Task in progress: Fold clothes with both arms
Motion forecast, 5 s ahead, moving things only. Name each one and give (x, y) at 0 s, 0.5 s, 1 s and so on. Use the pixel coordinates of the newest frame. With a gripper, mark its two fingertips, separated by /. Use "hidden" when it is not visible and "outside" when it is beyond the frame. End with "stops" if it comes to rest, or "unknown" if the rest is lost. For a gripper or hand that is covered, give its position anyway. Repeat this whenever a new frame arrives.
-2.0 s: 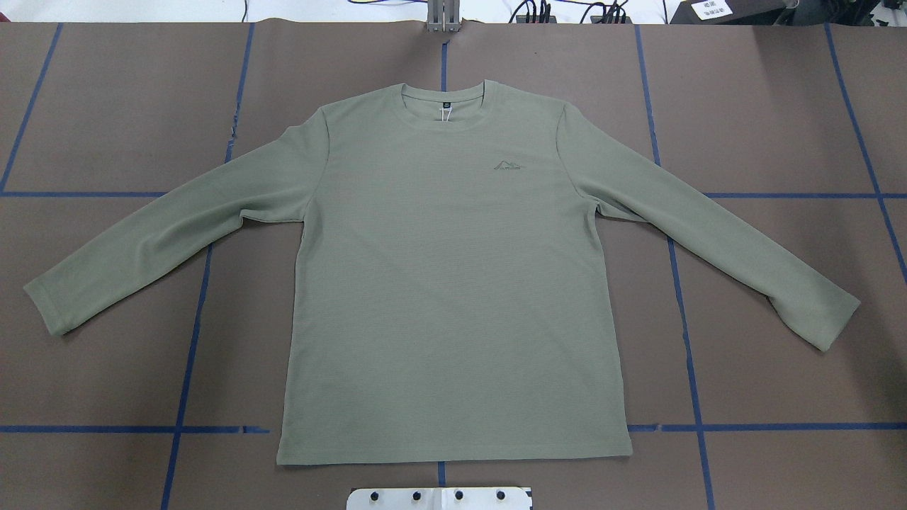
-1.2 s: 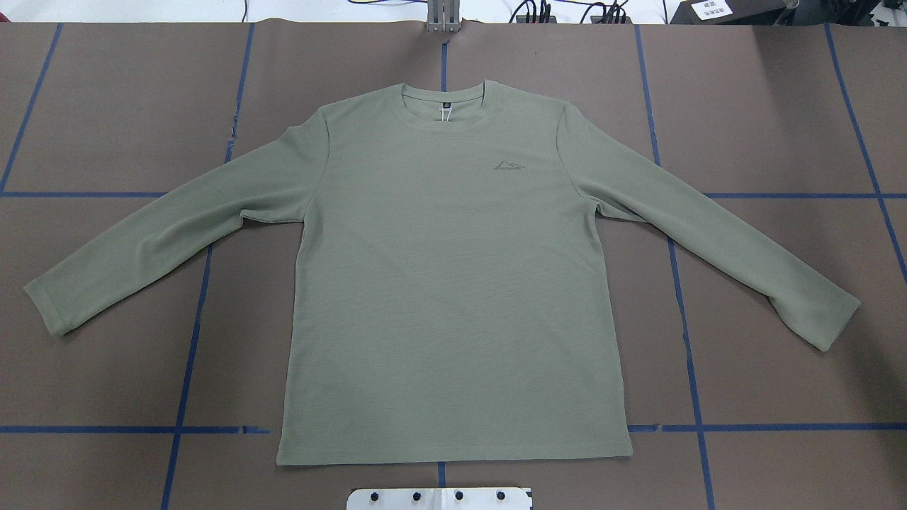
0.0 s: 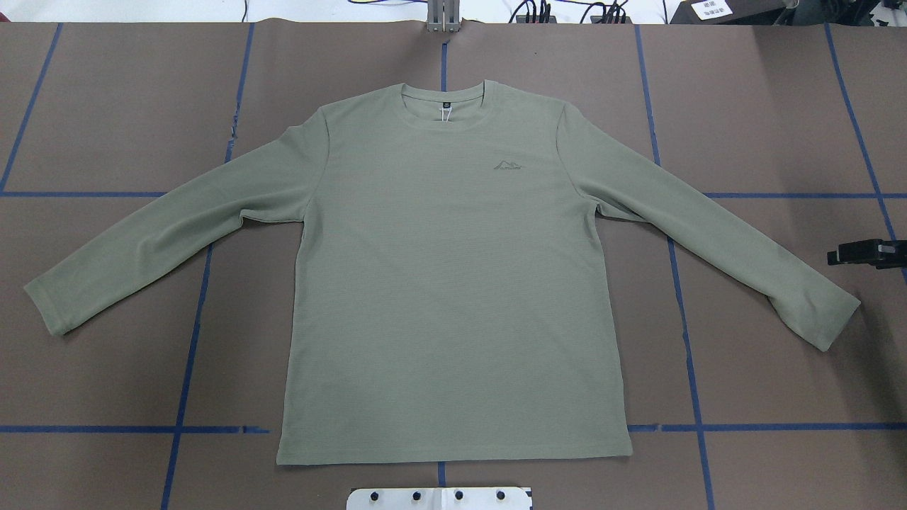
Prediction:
green long-sleeve shirt: (445, 271) (445, 271) (445, 271) (445, 271) (445, 271) (441, 270) (431, 268) (420, 269) (414, 269) stops
robot's right gripper: (830, 259)/(877, 263) (836, 283)/(873, 287) (834, 299)/(867, 302) (841, 302)/(852, 303) (847, 304)/(849, 304) (811, 269)/(813, 269) (728, 173)/(730, 173) (608, 68)/(610, 68) (450, 28)/(452, 28) (389, 85)/(391, 85) (372, 108)/(379, 108)

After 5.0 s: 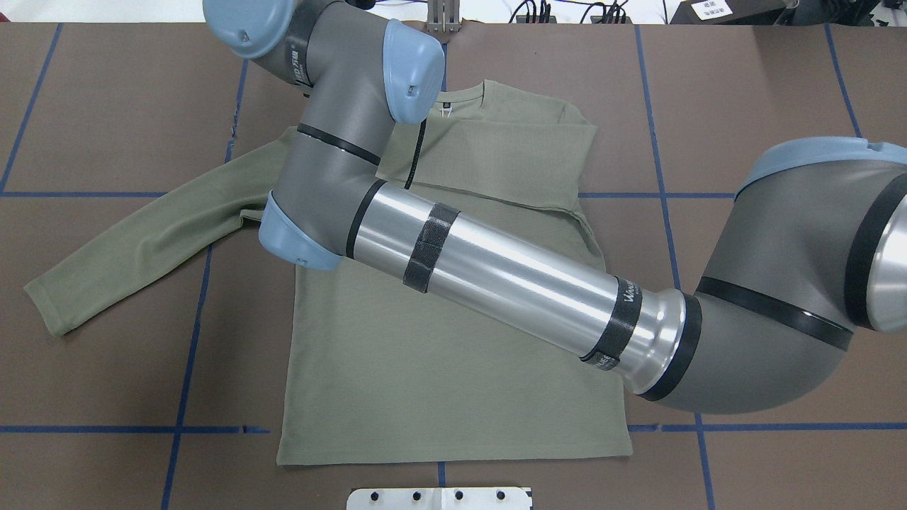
robot's left gripper: outside outside outside outside outside/(15, 220) (1, 260)/(35, 260) (15, 271)/(43, 272) (27, 281)/(53, 283) (22, 287)/(47, 291) (29, 287)/(45, 290) (42, 288)/(42, 288)
robot's right gripper: (371, 108)/(380, 108) (342, 93)/(389, 96) (381, 55)/(440, 60) (501, 27)/(560, 28) (633, 48)/(691, 46) (671, 69)/(731, 66) stops

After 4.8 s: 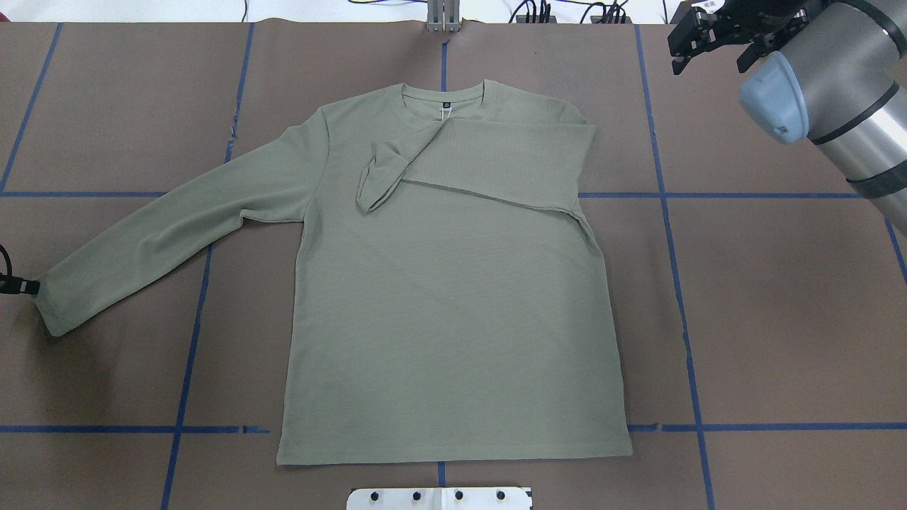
green long-sleeve shirt: (412, 272) (417, 271) (422, 271) (427, 271) (433, 270) (441, 272) (449, 278) stops
robot's left gripper: (36, 287)/(41, 288) (52, 290)/(52, 290) (76, 262)/(77, 262) (159, 186)/(160, 186) (260, 103)/(261, 103) (373, 46)/(374, 46) (493, 98)/(494, 98) (533, 133)/(534, 133) (550, 137)/(563, 132) (531, 136)/(586, 115) (472, 151)/(529, 138)
robot's right gripper: (676, 71)/(736, 68) (678, 69)/(738, 67) (681, 67)/(741, 65) (683, 68)/(743, 66) (683, 68)/(744, 67) (683, 68)/(743, 67) (684, 69)/(744, 67) (684, 70)/(744, 68) (682, 70)/(742, 68) (680, 72)/(740, 71) (645, 137)/(706, 135)

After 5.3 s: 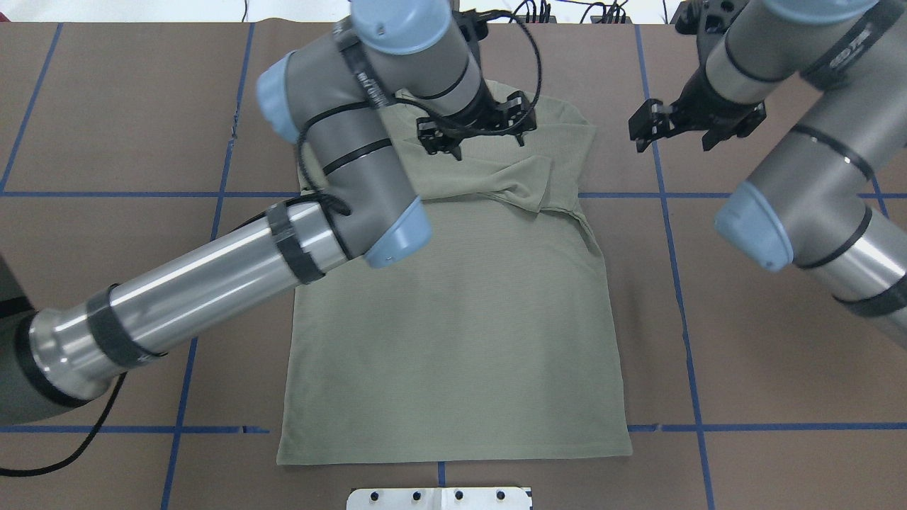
robot's left gripper: (402, 182)/(456, 172) (300, 248)/(350, 240) (264, 349)/(310, 339) (260, 401)/(302, 388) (271, 423)/(306, 411) (272, 435)/(308, 425) (274, 446)/(310, 436) (281, 448)/(313, 439) (281, 454)/(314, 445) (285, 454)/(311, 448) (298, 450)/(300, 449)
robot's right gripper: (611, 197)/(672, 199) (576, 295)/(633, 310) (560, 355)/(614, 377) (582, 364)/(632, 386) stops

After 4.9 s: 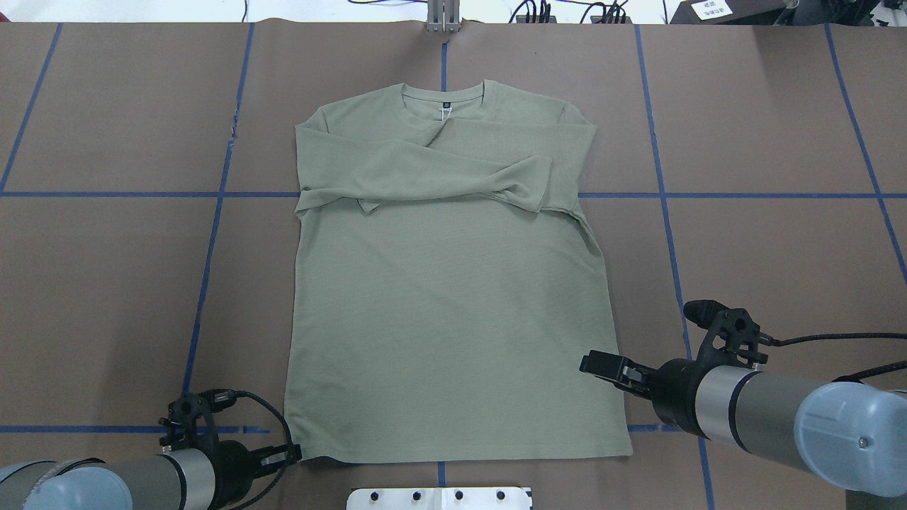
green long-sleeve shirt: (451, 278) (451, 278) (452, 278) (452, 278) (452, 278) (452, 278) (452, 278) (452, 278) (452, 278) (452, 278) (450, 302)
robot's left gripper: (298, 450)/(300, 450) (299, 448)/(300, 448) (302, 440)/(304, 439) (302, 432)/(304, 431) (303, 431)/(305, 430) (305, 430)/(306, 430) (305, 430)/(306, 430) (305, 430)/(307, 430) (306, 430)/(308, 430) (305, 431)/(307, 431) (276, 475)/(278, 475)
robot's right gripper: (584, 364)/(633, 386) (605, 367)/(654, 390) (615, 382)/(659, 415) (611, 410)/(649, 440) (609, 420)/(646, 448) (602, 424)/(632, 447) (602, 425)/(630, 445) (607, 429)/(636, 449) (609, 433)/(629, 447) (621, 439)/(623, 440) (646, 449)/(648, 450)

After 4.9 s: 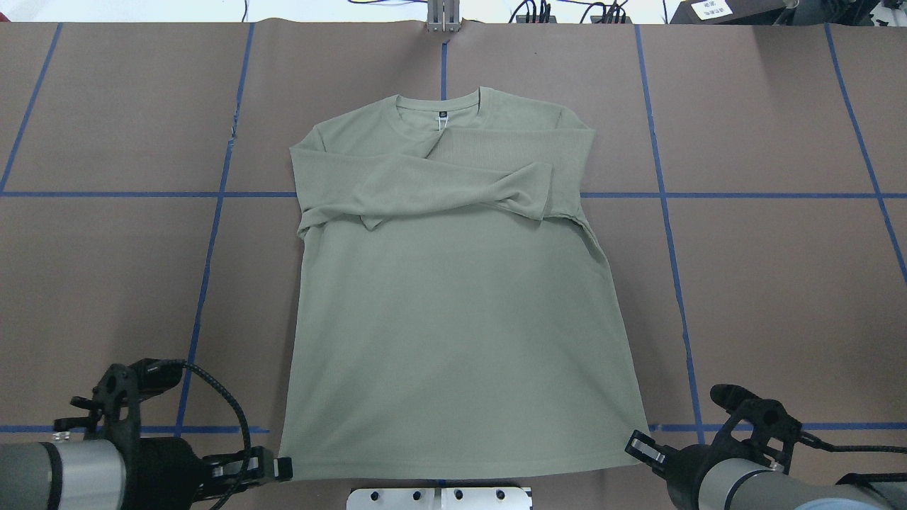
green long-sleeve shirt: (453, 295) (441, 316) (444, 287) (442, 263) (441, 239) (440, 222) stops
robot's left gripper: (289, 463)/(291, 462) (269, 442)/(271, 441) (296, 332)/(298, 331) (285, 230)/(287, 230) (276, 148)/(278, 148) (287, 141)/(288, 141) (291, 142)/(292, 143) (290, 143)/(291, 143) (284, 143)/(296, 144) (260, 143)/(305, 149) (247, 207)/(293, 210)
robot's right gripper: (640, 448)/(643, 449) (640, 411)/(643, 412) (617, 315)/(620, 316) (602, 247)/(605, 247) (584, 174)/(586, 175) (567, 148)/(569, 149) (581, 141)/(583, 141) (590, 140)/(591, 140) (583, 142)/(597, 145) (571, 127)/(617, 135) (572, 122)/(622, 128)

